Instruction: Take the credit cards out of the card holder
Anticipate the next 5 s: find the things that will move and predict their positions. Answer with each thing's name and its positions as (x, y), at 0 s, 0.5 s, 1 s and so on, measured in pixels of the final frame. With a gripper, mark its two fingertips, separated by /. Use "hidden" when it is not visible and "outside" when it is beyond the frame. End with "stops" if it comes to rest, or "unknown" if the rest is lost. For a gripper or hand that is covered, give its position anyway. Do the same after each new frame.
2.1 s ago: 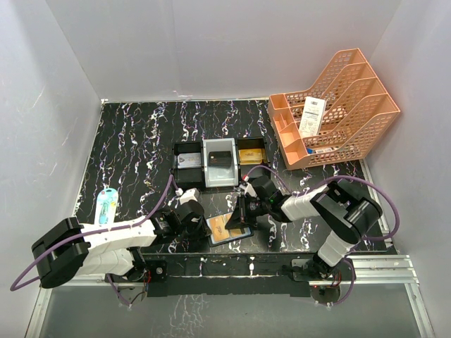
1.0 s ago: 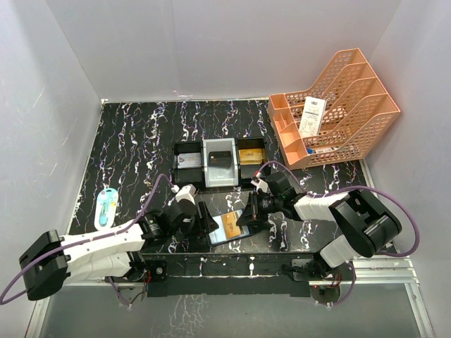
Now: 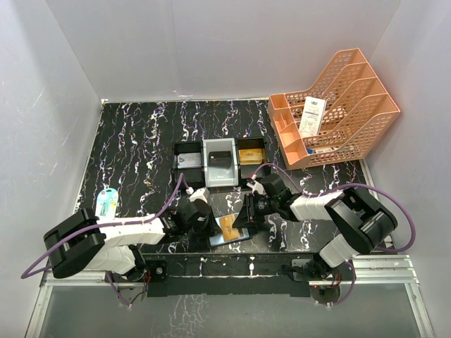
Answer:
gold credit card: (230, 227) (229, 227) (229, 226) (231, 221) (238, 207) (245, 200) (254, 182) (265, 161) (261, 158) (256, 158) (250, 158)
robot's left gripper: (219, 231)/(221, 231) (217, 231)/(219, 231) (216, 231)/(218, 231) (212, 231)/(214, 231) (228, 223)/(236, 223) (223, 229)/(229, 228) (216, 229)/(224, 227) (211, 229)/(223, 227) (207, 227)/(222, 224) (204, 229)/(221, 226) (202, 230)/(220, 226)
robot's right gripper: (232, 226)/(234, 226) (226, 226)/(229, 227) (226, 227)/(227, 227) (229, 219)/(230, 219) (239, 207)/(240, 207) (245, 198)/(246, 198) (250, 195)/(251, 195) (265, 160)/(267, 160) (256, 150)/(257, 149) (253, 153)/(253, 152) (252, 149)/(253, 148)

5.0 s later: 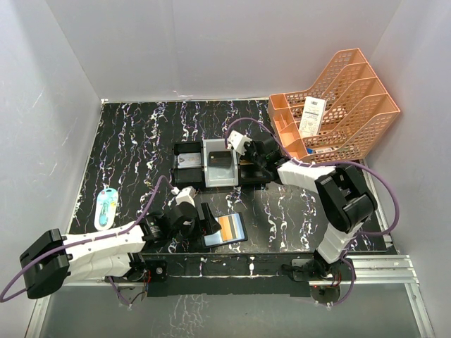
robot's left gripper: (202, 230)/(220, 226) (201, 231)/(220, 227) (205, 229)/(224, 226) (207, 228)/(225, 225) (209, 225)/(228, 222) (213, 223)/(230, 220) (216, 225)/(232, 222) (222, 228)/(234, 225) (223, 229)/(232, 227) (224, 229)/(229, 228) (225, 229)/(228, 228)
robot's right gripper: (252, 149)/(253, 148) (250, 152)/(251, 150) (248, 159)/(251, 151) (248, 154)/(253, 143) (246, 138)/(266, 128) (246, 191)/(258, 193) (242, 217)/(245, 217) (240, 224)/(242, 224) stops

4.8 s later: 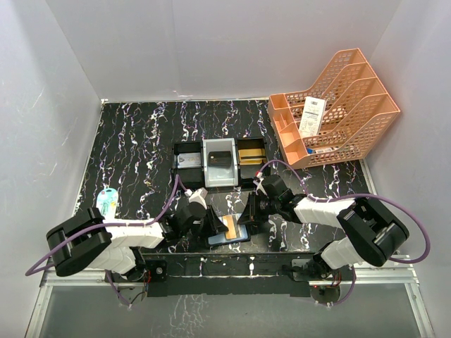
gold credit card with dark stripe: (230, 227) (231, 227) (230, 227) (229, 227) (229, 227) (227, 227) (223, 225) (218, 221) (221, 220) (225, 218) (226, 219)
robot's left gripper: (225, 229)/(228, 228) (226, 229)/(227, 229) (223, 228)/(224, 228) (222, 229)/(223, 229) (223, 229)/(226, 228) (224, 230)/(225, 230) (219, 228)/(220, 228) (214, 223)/(215, 223) (217, 223)/(218, 223) (222, 221)/(223, 221) (222, 222)/(223, 222)
robot's right gripper: (238, 222)/(240, 222) (238, 222)/(240, 222) (239, 222)/(241, 222) (235, 221)/(238, 221) (233, 225)/(236, 226) (232, 225)/(236, 226) (230, 219)/(236, 220) (228, 213)/(238, 212) (231, 212)/(239, 210) (227, 216)/(230, 216) (227, 218)/(228, 218)

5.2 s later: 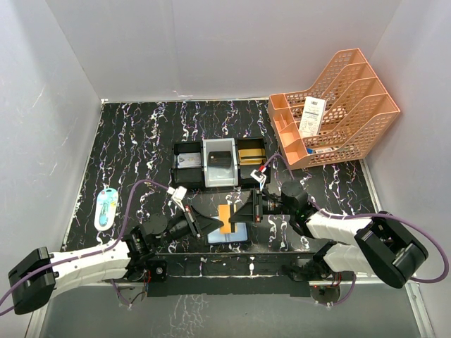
gold credit card with dark stripe: (227, 219) (228, 219) (243, 176) hidden hidden (250, 158) hidden hidden (251, 156) stops
robot's left gripper: (222, 221)/(223, 221) (220, 221)/(224, 221) (205, 224)/(219, 221) (203, 224)/(221, 220) (199, 224)/(218, 221) (198, 224)/(218, 222) (197, 225)/(218, 222) (199, 225)/(219, 223) (203, 223)/(222, 221) (203, 227)/(221, 223) (203, 228)/(221, 223)
robot's right gripper: (228, 219)/(229, 219) (229, 219)/(230, 219) (243, 177)/(244, 177) (256, 158)/(258, 157) (252, 152)/(253, 151) (254, 147)/(254, 146) (252, 153)/(255, 148) (251, 158)/(255, 149) (242, 141)/(255, 131) (236, 181)/(251, 183) (231, 203)/(241, 205)

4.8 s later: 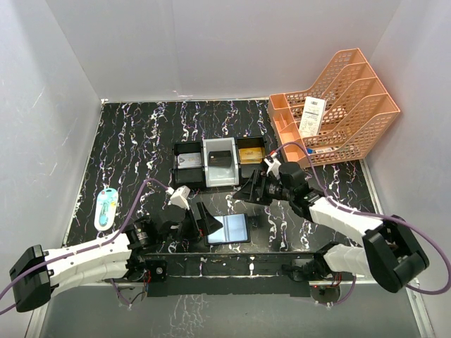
robot's left gripper: (203, 228)/(222, 224) (201, 229)/(219, 224) (204, 231)/(218, 227) (207, 233)/(213, 232) (210, 234)/(214, 233) (211, 233)/(214, 233) (211, 234)/(214, 234) (214, 234)/(216, 234) (212, 234)/(216, 234) (205, 224)/(223, 222) (187, 200)/(213, 201)
robot's right gripper: (233, 196)/(244, 199) (225, 215)/(235, 216) (234, 220)/(243, 220) (236, 223)/(243, 223) (231, 226)/(238, 226) (240, 219)/(251, 220) (243, 224)/(251, 224) (234, 226)/(236, 226) (236, 220)/(244, 221) (240, 199)/(260, 199) (245, 176)/(270, 173)

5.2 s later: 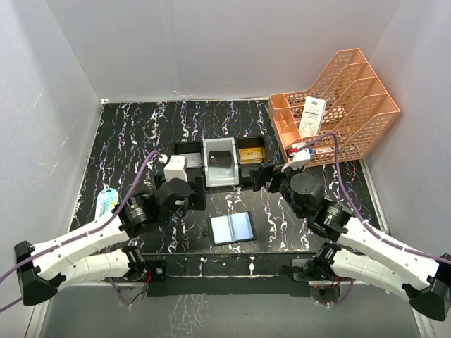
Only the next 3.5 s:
robot's left gripper: (177, 190)/(205, 192) (154, 183)/(182, 179) (176, 191)/(198, 187) (211, 226)/(224, 225) (218, 234)/(223, 233) (216, 234)/(221, 233) (191, 206)/(215, 205) (131, 174)/(160, 165)
robot's right gripper: (250, 169)/(276, 165) (236, 178)/(260, 171) (238, 220)/(250, 219) (240, 224)/(251, 224) (237, 227)/(240, 227) (236, 226)/(242, 226) (248, 191)/(271, 192) (268, 155)/(297, 154)

